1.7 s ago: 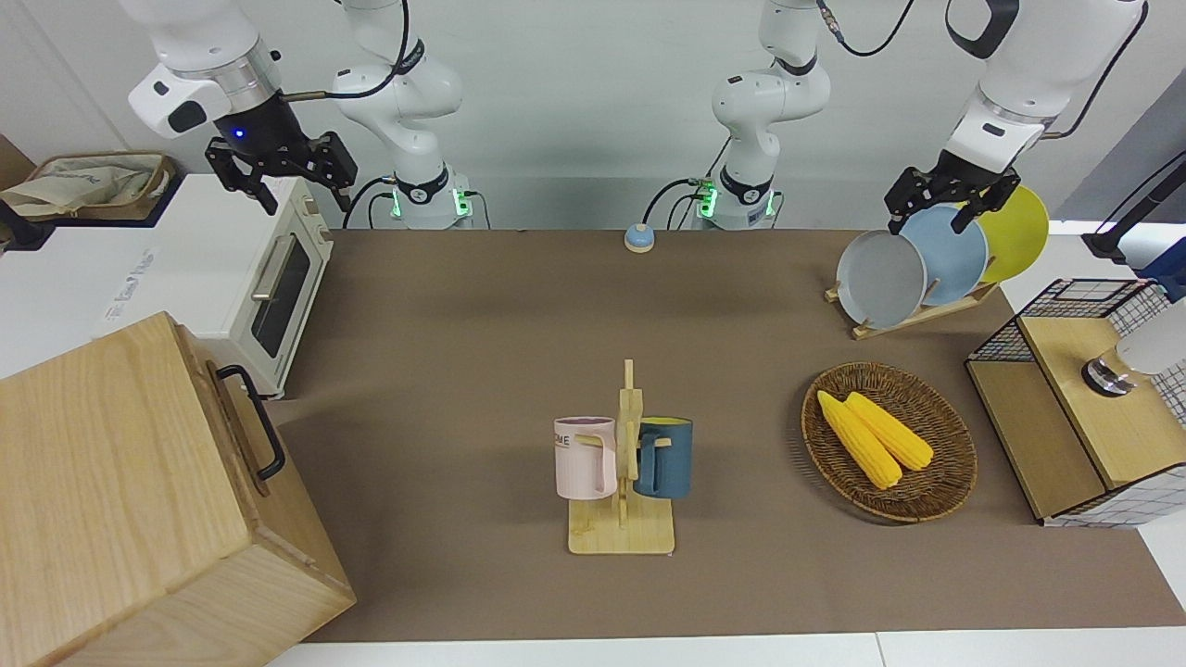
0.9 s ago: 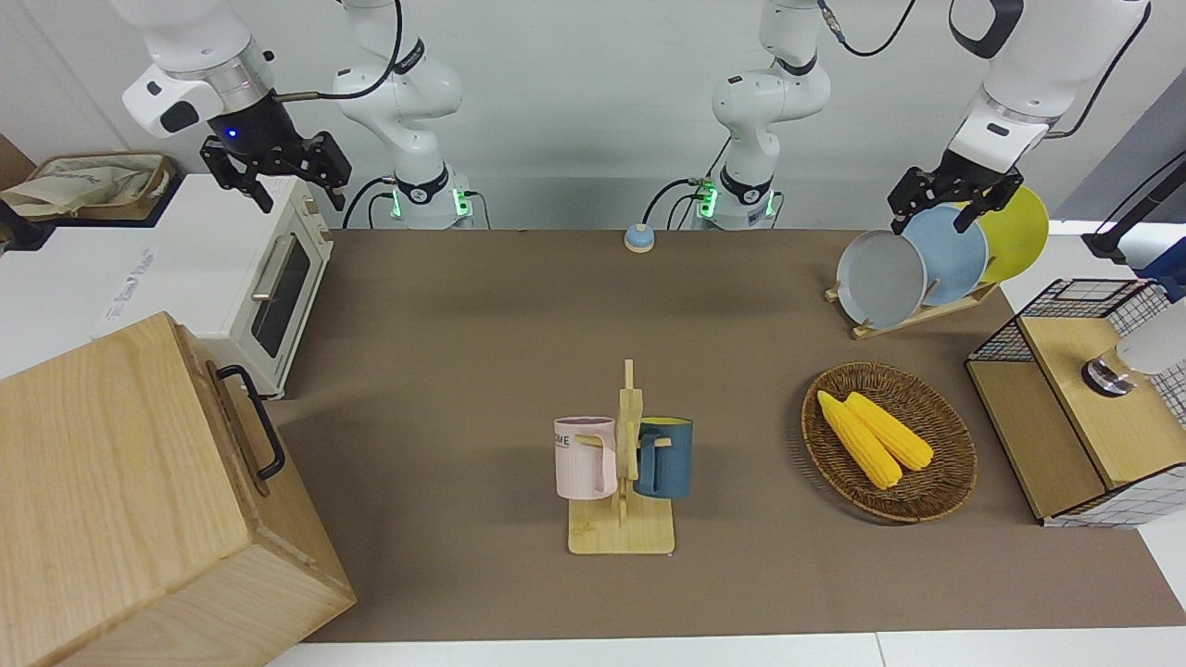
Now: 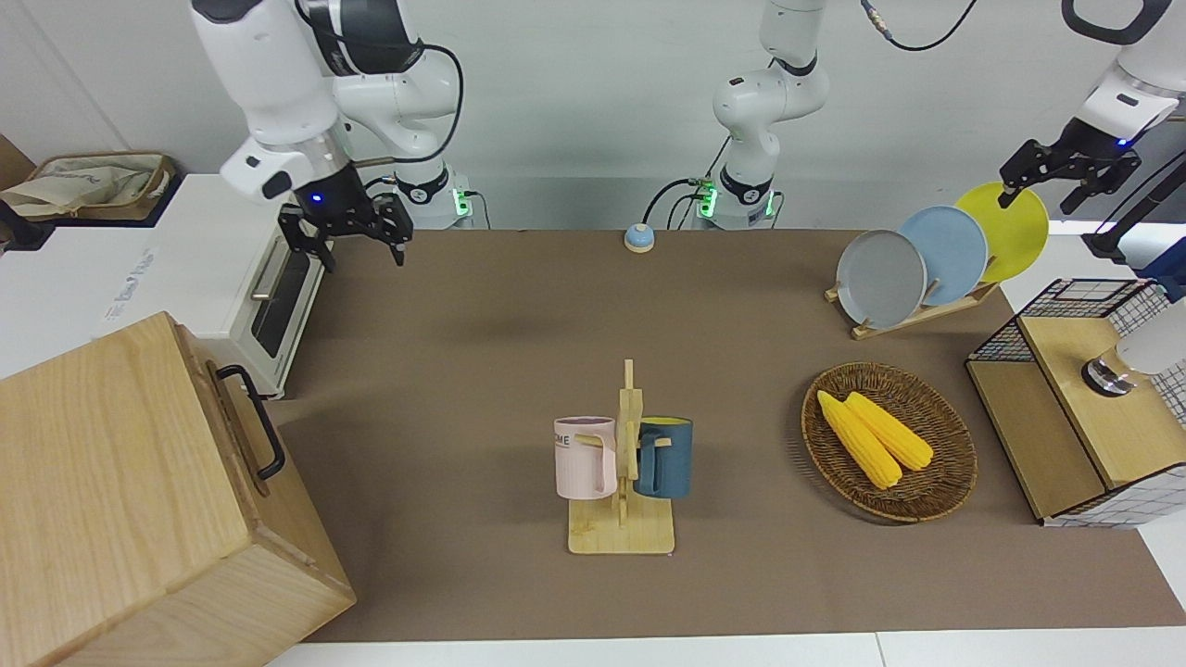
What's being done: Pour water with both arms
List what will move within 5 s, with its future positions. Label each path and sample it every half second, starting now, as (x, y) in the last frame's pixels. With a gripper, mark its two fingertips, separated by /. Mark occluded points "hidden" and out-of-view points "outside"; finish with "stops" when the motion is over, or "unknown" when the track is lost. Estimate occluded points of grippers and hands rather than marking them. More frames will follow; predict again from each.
pink mug: (586, 458) (586, 458) (586, 458) (586, 458) (586, 458) (585, 460) (585, 463) (586, 463) (582, 463) (571, 461) (550, 459)
white bottle with silver cap: (1147, 346) (1147, 346) (1147, 346) (1147, 346) (1147, 346) (1147, 346) (1148, 346) (1149, 346) (1152, 346) (1164, 343) (1176, 330)
left gripper: (330, 269)/(400, 263) (413, 303)/(480, 294) (460, 346)/(523, 334) (498, 387)/(559, 372) (517, 418)/(567, 402) (531, 435)/(558, 424) (543, 434)/(550, 431) (543, 435)/(550, 432) (540, 435)/(547, 431) (529, 432)/(536, 428) (510, 427)/(517, 423)
right gripper: (1003, 206)/(1067, 209) (1067, 221)/(1125, 228) (1101, 260)/(1153, 261) (1123, 301)/(1173, 297) (1122, 330)/(1176, 325) (1120, 346)/(1174, 340) (1122, 355)/(1165, 344) (1129, 359)/(1158, 343) (1130, 360)/(1161, 343) (1143, 356)/(1172, 338) (1160, 342)/(1183, 325)

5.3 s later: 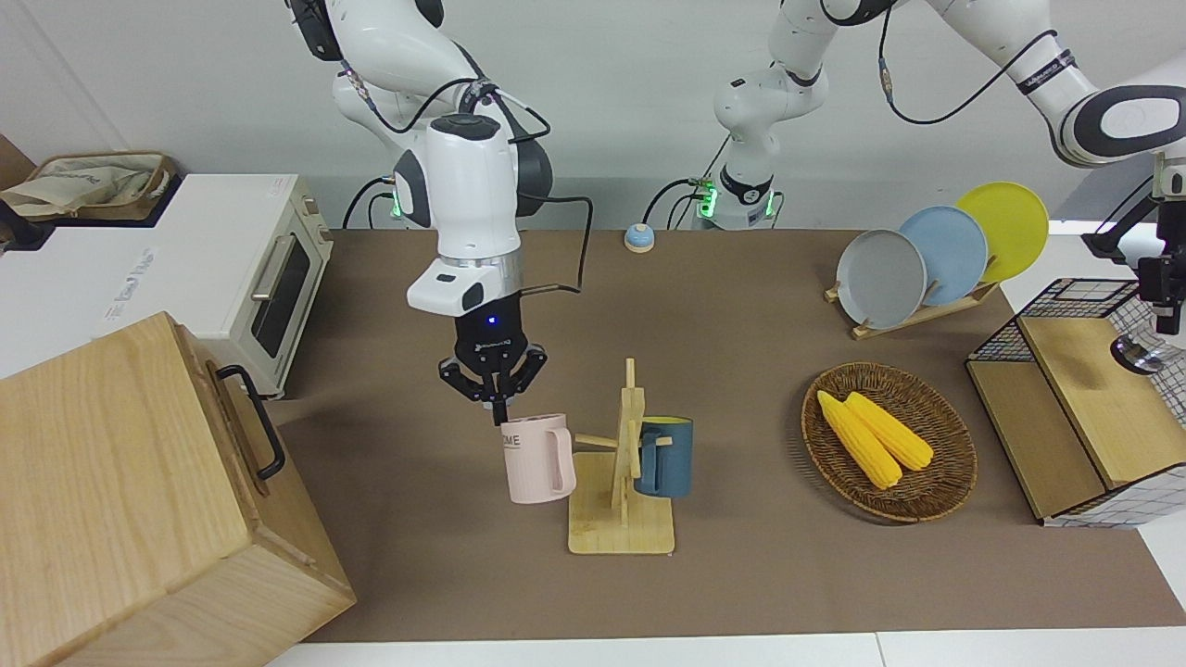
pink mug: (537, 458) (499, 438) (484, 400) (519, 361) (581, 332) (645, 328) (697, 337) (712, 346) (725, 353) stops
white bottle with silver cap: (1180, 321) (1166, 286) (1138, 252) (1077, 235) (997, 233) (933, 232) (895, 235) (879, 236) (864, 237) (851, 239) (812, 239)
left gripper: (497, 424)/(504, 421) (460, 406)/(467, 403) (449, 371)/(455, 368) (489, 334)/(494, 330) (556, 305)/(561, 301) (622, 300)/(628, 296) (677, 308)/(685, 304) (697, 310)/(706, 307) (714, 312)/(725, 310) (718, 317)/(729, 314) (674, 295)/(717, 309)
right gripper: (1166, 333)/(1184, 317) (1147, 300)/(1173, 280) (1107, 271)/(1145, 245) (1040, 256)/(1086, 228) (960, 253)/(1009, 226) (900, 251)/(950, 227) (862, 254)/(913, 230) (847, 253)/(898, 231) (832, 252)/(882, 232) (820, 253)/(871, 234) (782, 254)/(834, 237)

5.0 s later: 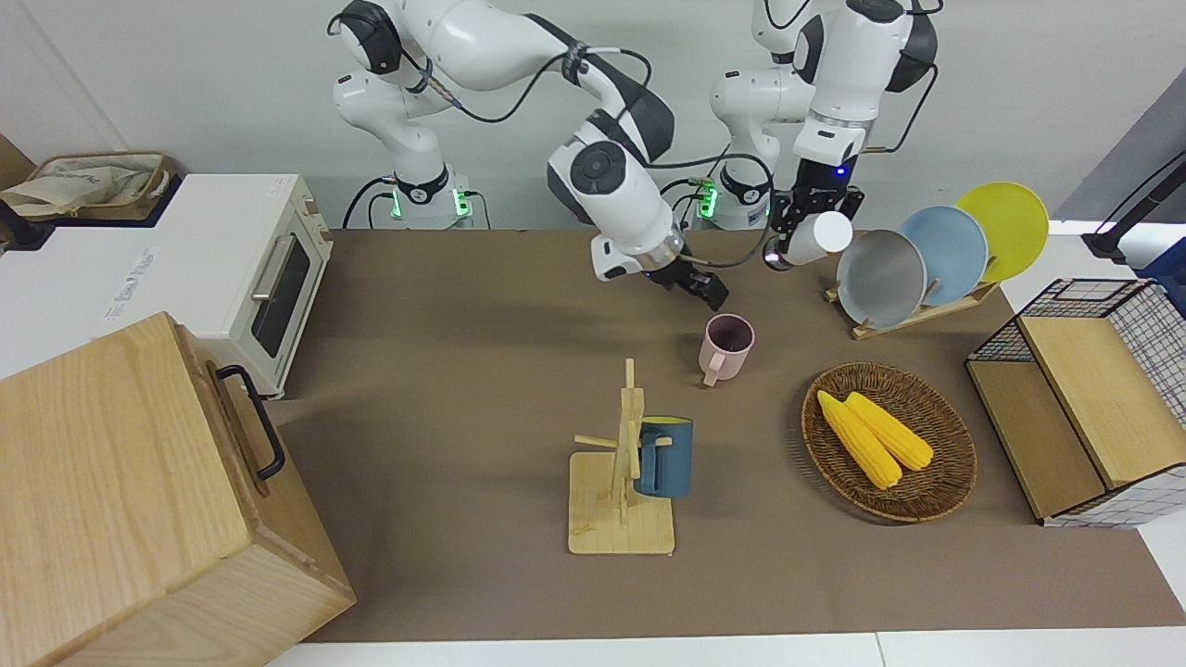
white bottle with silver cap: (812, 239) (773, 243) (752, 249) (741, 257) (733, 263) (733, 266) (737, 269) (740, 268) stops
left gripper: (674, 295)/(717, 309) (540, 279)/(595, 290) (435, 269)/(498, 275) (346, 262)/(414, 262) (284, 249)/(357, 246) (274, 236)/(348, 234) (281, 233)/(355, 230) (300, 233)/(374, 225) (310, 232)/(382, 223) stops
right gripper: (782, 254)/(834, 237) (745, 254)/(796, 243) (725, 258)/(777, 249) (716, 263)/(766, 257) (709, 268)/(759, 262) (709, 269)/(759, 264) (711, 271)/(761, 265) (716, 271)/(766, 265) stops

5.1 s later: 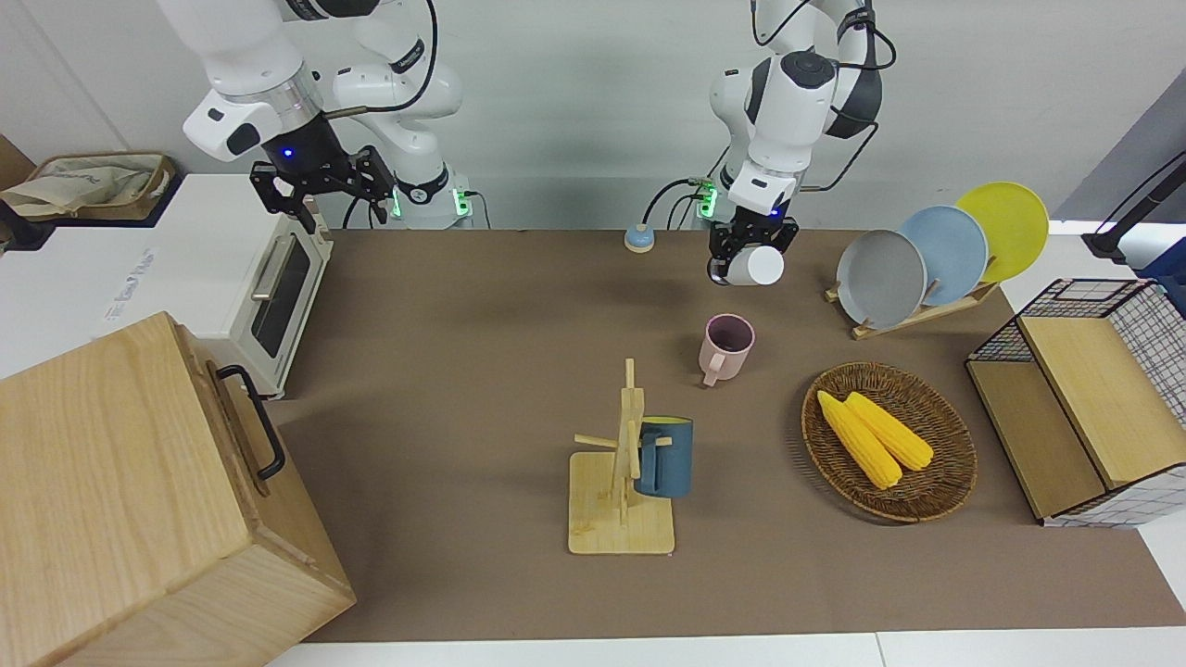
white bottle with silver cap: (749, 265) (770, 273) (796, 281) (847, 289) (888, 287) (953, 288) (1023, 290) (1092, 291) (1139, 293) (1178, 296) (1176, 308)
right gripper: (723, 274)/(773, 261) (744, 284)/(793, 268) (768, 294)/(816, 275) (818, 305)/(866, 283) (860, 306)/(905, 282) (922, 308)/(967, 283) (988, 312)/(1034, 284) (1054, 315)/(1100, 285) (1112, 310)/(1152, 284) (1155, 306)/(1181, 288) (1156, 318)/(1181, 302)

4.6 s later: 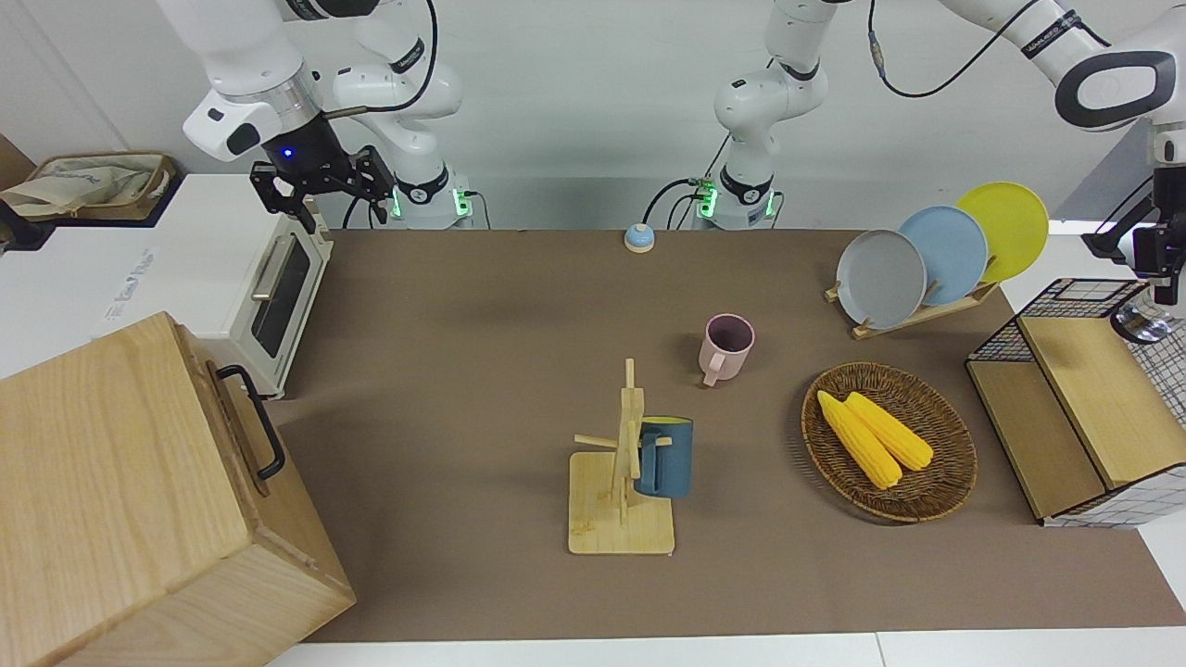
white bottle with silver cap: (1184, 296) (1174, 311) (1162, 326) (1159, 335) (1155, 344) stops
right gripper: (1164, 306)/(1184, 289) (1154, 321)/(1180, 305) (1143, 335)/(1173, 321) (1140, 347)/(1169, 330) (1137, 358)/(1165, 340) (1132, 359)/(1164, 343) (1132, 358)/(1171, 344) (1127, 347)/(1173, 336) (1120, 332)/(1173, 323) (1106, 311)/(1165, 305) (1074, 282)/(1135, 278)

